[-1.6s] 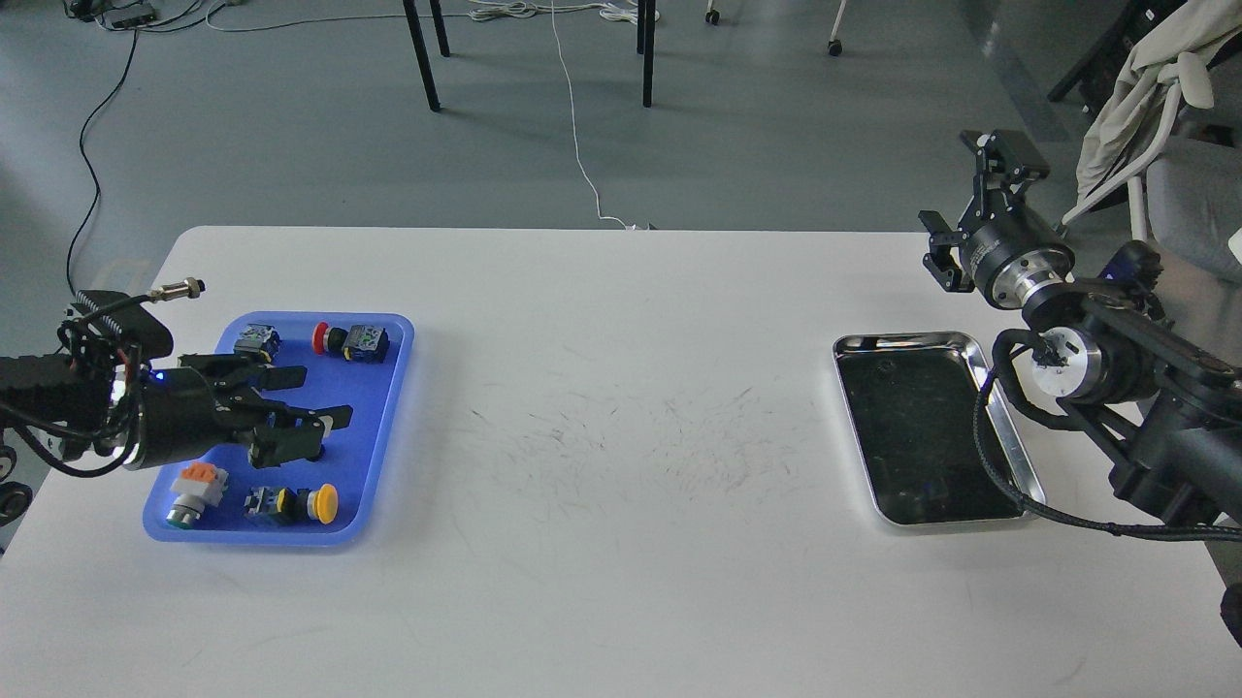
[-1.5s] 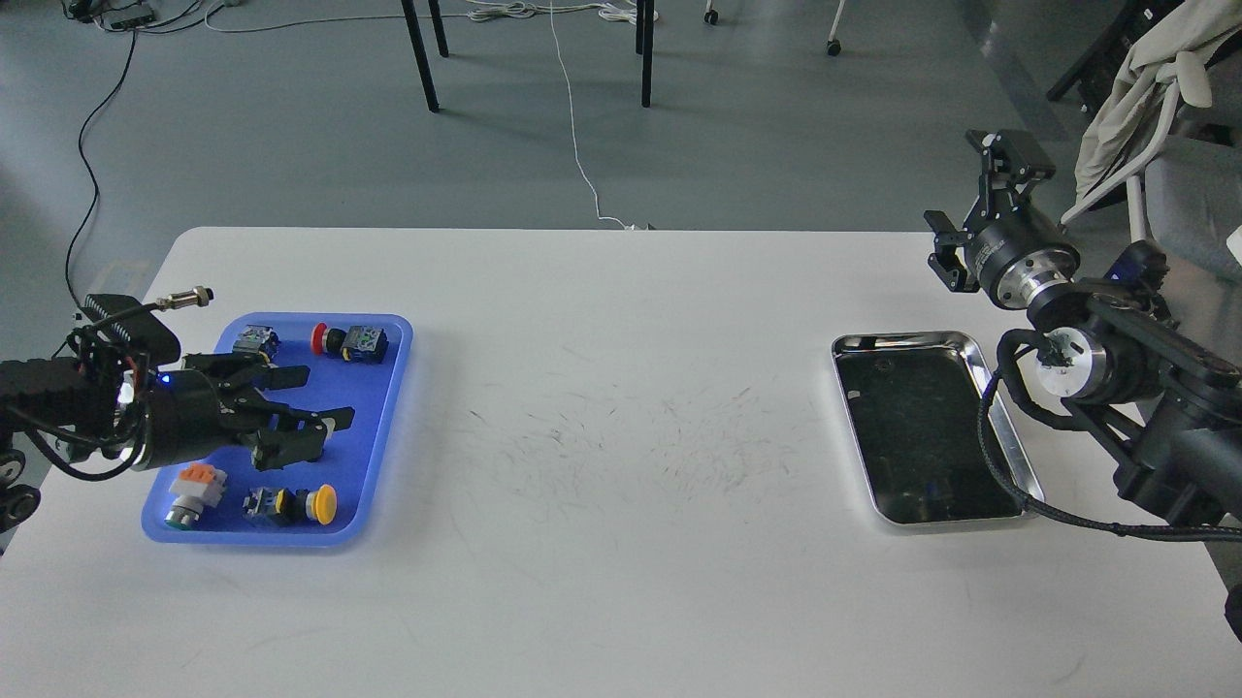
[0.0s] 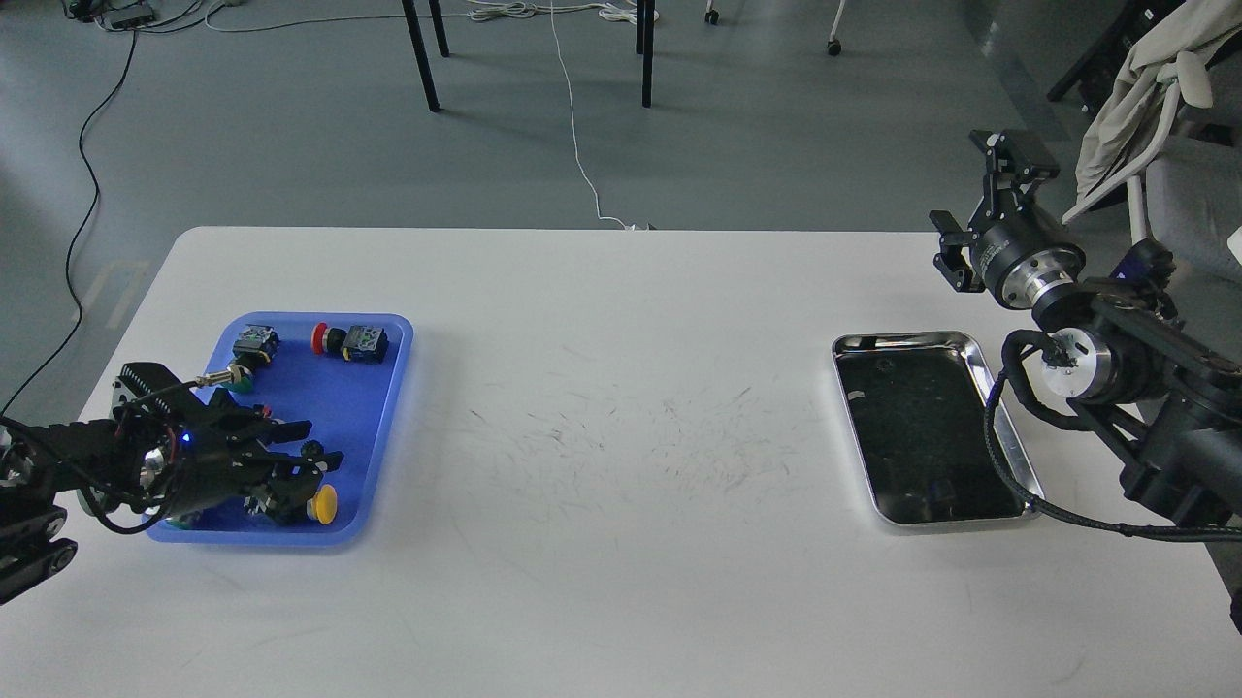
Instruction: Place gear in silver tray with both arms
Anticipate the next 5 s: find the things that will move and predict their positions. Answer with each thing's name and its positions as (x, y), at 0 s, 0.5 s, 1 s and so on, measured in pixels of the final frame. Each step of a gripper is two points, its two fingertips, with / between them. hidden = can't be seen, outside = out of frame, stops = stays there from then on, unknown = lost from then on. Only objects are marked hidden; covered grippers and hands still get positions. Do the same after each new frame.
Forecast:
small black gear: (312, 450) (317, 453) (322, 455) (328, 412) (497, 386) (653, 377) (698, 372) (741, 368) (726, 402) (714, 442) (709, 451)
robot's left gripper: (338, 460)/(310, 433) (331, 464)/(310, 445) (327, 457)/(318, 449) (331, 412)/(325, 407) (467, 344)/(462, 337) (665, 378)/(661, 368) (795, 396)/(790, 385) (747, 365)/(741, 356) (732, 398)/(725, 390) (719, 440)/(710, 431) (719, 453)/(704, 437)
robot's right gripper: (976, 133)/(937, 206) (974, 136)/(936, 209) (974, 136)/(936, 209) (975, 138)/(938, 210) (1005, 116)/(960, 190) (1044, 106)/(985, 178) (1060, 93)/(995, 164) (1059, 100)/(996, 171) (1056, 102)/(994, 173) (1045, 105)/(986, 177) (1047, 105)/(989, 178)

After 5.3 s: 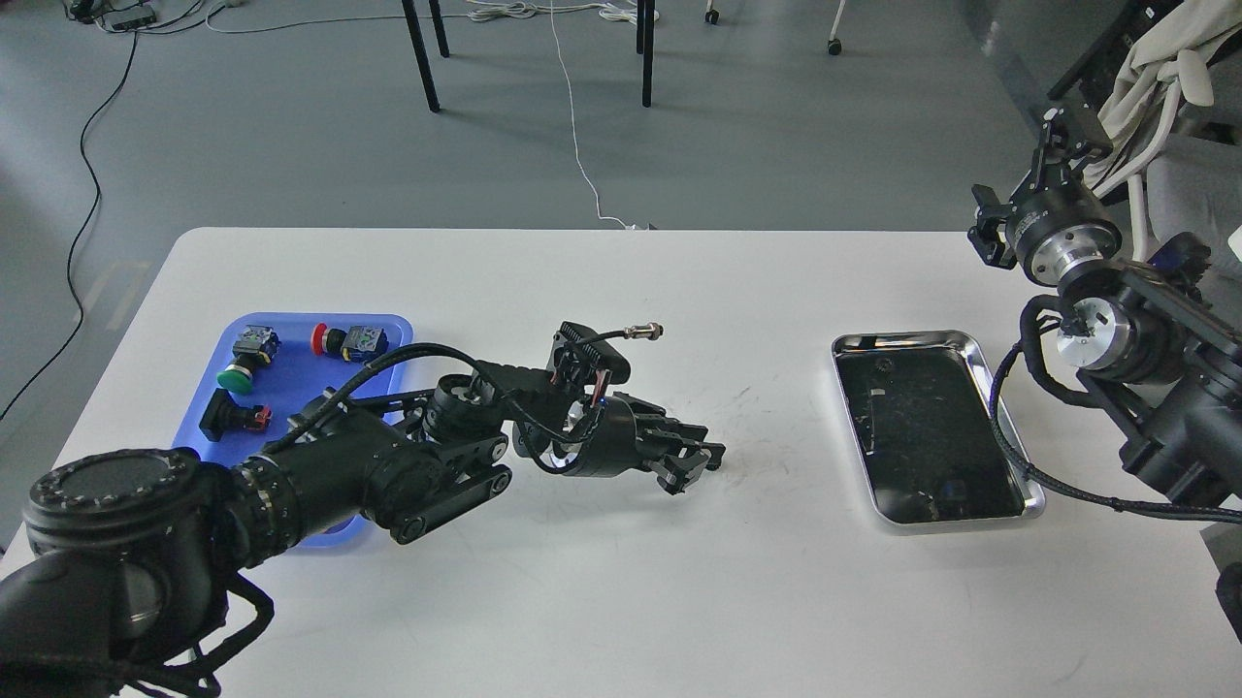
robot's left gripper: (721, 453)/(704, 437) (753, 386)/(728, 369) (602, 201)/(559, 207) (422, 124)/(393, 164) (307, 123)/(301, 182) (266, 140)/(281, 206) (276, 166)/(297, 231) (267, 175)/(295, 241) (247, 167)/(281, 233) stops
robot's right gripper: (1034, 107)/(980, 181) (971, 85)/(942, 165) (822, 83)/(838, 154) (714, 124)/(766, 160) (640, 259)/(704, 241) (634, 355)/(682, 304) (675, 436)/(701, 370) (712, 471)/(727, 407) (720, 488)/(732, 429) (706, 487)/(715, 439) (709, 481)/(717, 443)

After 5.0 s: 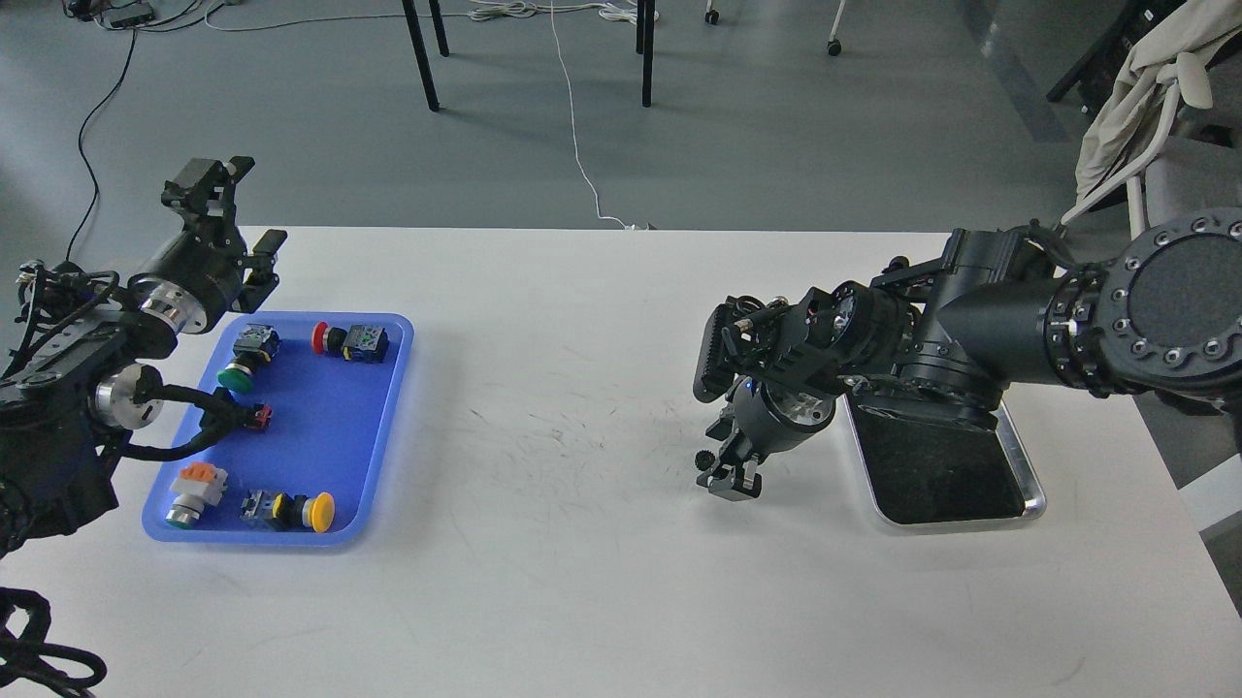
small black gear: (704, 459) (704, 459) (704, 459) (708, 438) (845, 388) (902, 422) (923, 442) stops
robot's left gripper: (239, 165)/(274, 231) (241, 166)/(276, 232) (243, 166)/(278, 233) (243, 167)/(278, 233) (249, 169)/(283, 236) (249, 170)/(283, 236) (250, 174)/(284, 240) (250, 175)/(284, 241) (252, 176)/(285, 243) (210, 180)/(246, 248) (196, 182)/(238, 251)
robot's right gripper: (709, 482)/(717, 443) (711, 478)/(716, 453) (716, 469)/(718, 459) (721, 444)/(722, 440) (849, 394)/(850, 390) (913, 427)/(915, 423) (940, 448)/(941, 445) (936, 444)/(940, 434) (930, 448)/(945, 418) (856, 354)/(892, 319) (865, 161)/(911, 178)

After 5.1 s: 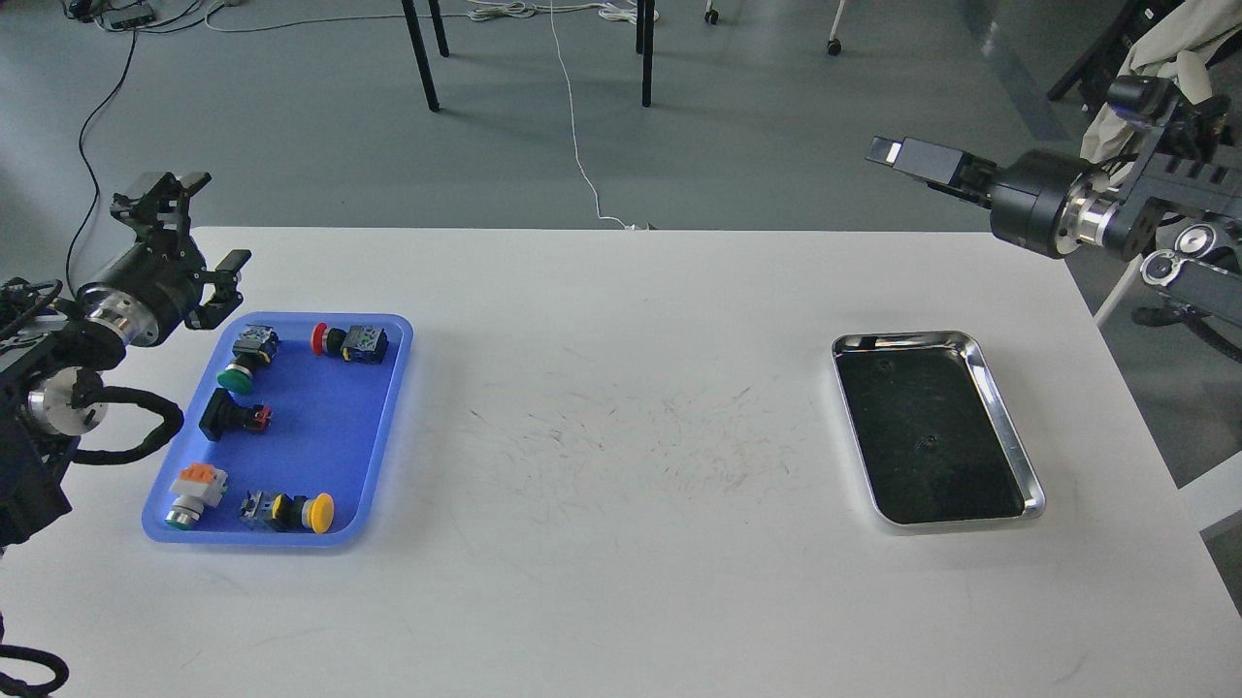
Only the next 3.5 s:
robot's left gripper: (192, 180)/(236, 249) (190, 151)/(246, 219) (251, 151)/(295, 224) (255, 142)/(300, 216) (259, 138)/(308, 212) (272, 159)/(312, 236) (252, 129)/(304, 205) (242, 111)/(301, 185)
robot's right gripper: (899, 117)/(937, 151) (965, 101)/(966, 168) (927, 144)/(923, 211) (939, 121)/(903, 198) (945, 137)/(892, 207) (944, 128)/(889, 201) (930, 137)/(871, 206) (923, 140)/(868, 211)

